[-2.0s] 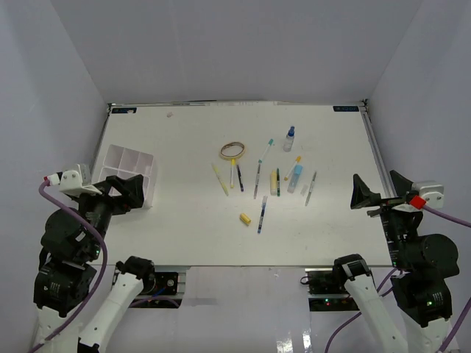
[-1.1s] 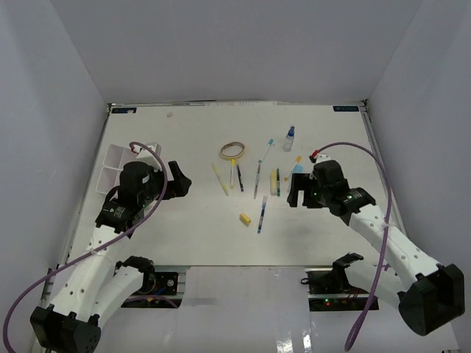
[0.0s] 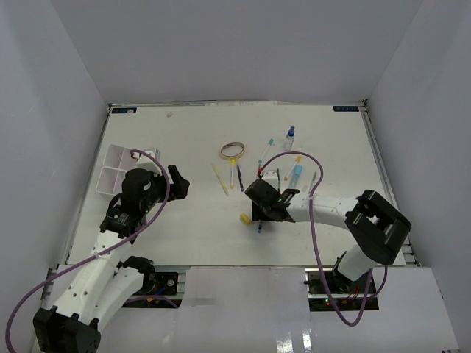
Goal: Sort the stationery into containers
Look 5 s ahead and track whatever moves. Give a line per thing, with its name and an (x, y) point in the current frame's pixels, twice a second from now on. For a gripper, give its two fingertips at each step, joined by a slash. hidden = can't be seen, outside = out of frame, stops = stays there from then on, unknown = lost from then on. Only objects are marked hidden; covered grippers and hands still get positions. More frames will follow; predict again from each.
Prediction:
blue pen: (262, 215) (268, 219) (252, 202) (244, 191) (242, 187) (229, 170) hidden hidden hidden hidden hidden
robot's left gripper: (166, 184)/(188, 182) (170, 185)/(192, 184) (200, 175)/(215, 171) (230, 177)/(243, 174) (238, 173)/(240, 172) (229, 167)/(231, 167) (163, 139)/(166, 138) (116, 131)/(119, 130) (100, 127)/(103, 126) (105, 142)/(111, 139) (104, 147)/(124, 137)
robot's right gripper: (256, 215)/(267, 214) (268, 219)/(268, 219) (248, 198)/(249, 197) (240, 189)/(240, 188) (239, 185)/(240, 184) (235, 189)/(250, 179) (254, 197)/(276, 186) (259, 204)/(280, 192) (262, 204)/(283, 193) stops

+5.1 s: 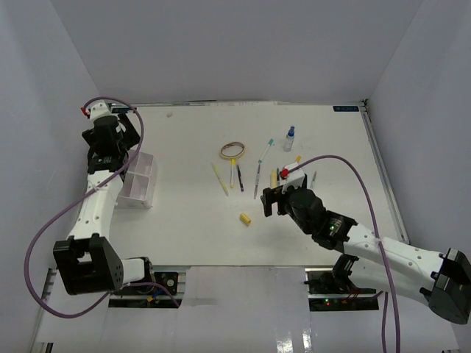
dark purple pen: (240, 177) hidden hidden hidden hidden (247, 176) (238, 174) (237, 175) (223, 169) (193, 156) hidden
robot's left gripper: (106, 144)/(129, 132) (152, 155)/(174, 151) (158, 166)/(180, 163) (158, 166)/(181, 163) (162, 167)/(184, 164) (185, 171)/(202, 166) (219, 172)/(235, 167) (237, 169)/(241, 167) (231, 166)/(233, 165) (150, 132)/(152, 132) (105, 133)/(107, 132)
robot's right gripper: (262, 196)/(285, 187) (242, 180)/(263, 173) (239, 187)/(253, 182) (237, 183)/(246, 180) (246, 184)/(248, 183) (250, 182)/(251, 181) (241, 185)/(243, 184) (241, 187)/(243, 186) (242, 190)/(253, 184) (257, 197)/(277, 187) (262, 204)/(282, 194)

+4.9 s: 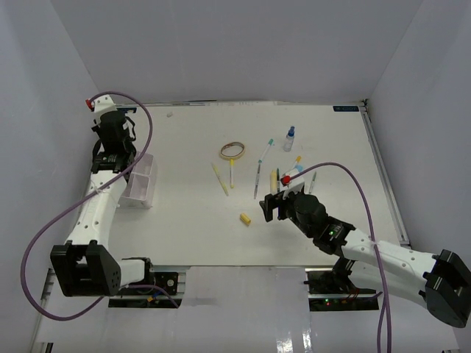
dark green pen: (278, 182) (278, 182) (278, 182) (278, 182) hidden hidden hidden (275, 165) (261, 162) (246, 160) (246, 160)
robot's left gripper: (110, 133)/(113, 132) (103, 134)/(105, 133) (103, 146)/(115, 141) (115, 137)/(138, 127) (158, 160)/(180, 157) (163, 159)/(184, 157) (163, 159)/(184, 157) (170, 161)/(190, 158) (210, 164)/(223, 161) (241, 161)/(254, 159) (249, 157)/(252, 157)
robot's right gripper: (260, 201)/(281, 191) (265, 206)/(285, 196) (266, 204)/(286, 195) (275, 193)/(296, 188) (279, 186)/(292, 186) (279, 191)/(288, 190) (277, 190)/(284, 190) (281, 188)/(282, 188) (260, 170)/(261, 170) (248, 172)/(249, 172) (249, 174)/(249, 174)

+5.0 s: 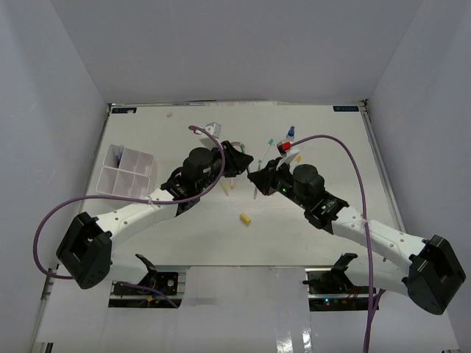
dark green pen: (246, 160) (246, 160) (224, 163) (209, 179) (205, 183) (206, 183) (218, 187) (231, 190) (242, 191) (245, 188) (241, 186)
clear pen with green tip: hidden hidden (311, 188) (311, 188) (311, 189) (317, 191) (321, 192) (326, 193) (329, 193) hidden hidden
robot's left gripper: (248, 157)/(252, 157) (250, 156)/(251, 156) (226, 156)/(227, 156) (207, 175)/(209, 175) (206, 178)/(208, 179) (207, 179)/(208, 180) (210, 181)/(211, 182) (226, 189)/(227, 191) (252, 186)/(253, 188) (250, 184)/(251, 186) (248, 182)/(249, 184)
robot's right gripper: (249, 174)/(249, 174) (245, 176)/(258, 172) (273, 179)/(296, 179) (295, 183)/(310, 186) (300, 186)/(309, 188) (301, 187)/(309, 190) (305, 187)/(308, 188) (305, 165)/(308, 166) (285, 145)/(287, 145) (254, 154)/(256, 152) (247, 160)/(249, 158)

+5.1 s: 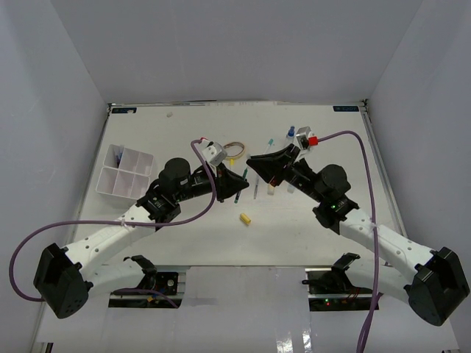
dark green pen: (241, 185) (241, 186) (241, 185) (241, 185) (242, 185) (244, 183) (246, 179) (247, 176) (248, 173) stops
clear pen cap: (248, 159) (247, 157) (245, 157) (245, 158) (246, 159) (247, 157) (249, 155) (250, 153) (252, 151) stops
robot's left gripper: (248, 182)/(249, 183) (248, 182)/(249, 183) (248, 182)/(249, 183) (248, 182)/(249, 183) (249, 180)/(249, 181) (251, 177)/(252, 178) (253, 174)/(254, 176) (254, 170)/(255, 172) stops

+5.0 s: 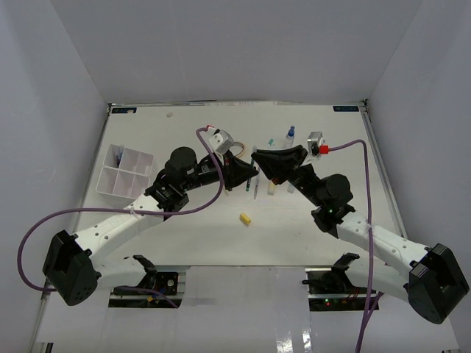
dark green pen: (250, 173) (249, 173) (249, 170) (242, 178) (238, 187) (239, 186) (238, 180) (225, 167) (147, 135) hidden hidden
clear pen cap: (255, 152) (255, 152) (253, 149) (248, 159) (244, 168) (245, 167) (243, 163) (228, 152) (144, 120) hidden hidden
robot's left gripper: (256, 167)/(257, 169) (256, 167)/(257, 168) (255, 164)/(256, 165) (250, 174)/(251, 176) (245, 184)/(246, 186) (244, 183)/(245, 185) (246, 178)/(247, 179) (231, 161)/(232, 162) (136, 125)/(138, 125) (109, 136)/(110, 135) (107, 142)/(109, 142)
robot's right gripper: (251, 155)/(253, 153) (251, 155)/(252, 153) (249, 155)/(250, 153) (245, 163)/(246, 161) (241, 172)/(242, 171) (238, 178)/(243, 171) (244, 182)/(259, 167) (257, 183)/(274, 168) (258, 199)/(275, 185) (258, 202)/(274, 187) (259, 203)/(275, 188)

